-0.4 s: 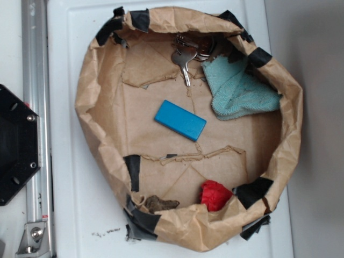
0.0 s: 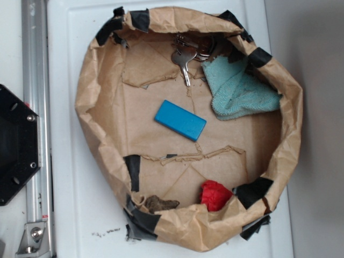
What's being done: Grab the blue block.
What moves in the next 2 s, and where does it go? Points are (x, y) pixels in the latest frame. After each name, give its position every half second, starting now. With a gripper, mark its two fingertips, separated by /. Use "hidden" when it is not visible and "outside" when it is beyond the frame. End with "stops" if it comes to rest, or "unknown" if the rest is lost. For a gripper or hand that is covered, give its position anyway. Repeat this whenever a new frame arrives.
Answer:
robot's right gripper: outside (106, 89)/(103, 163) (157, 96)/(155, 150) (163, 100)/(158, 151) (189, 99)/(179, 143)

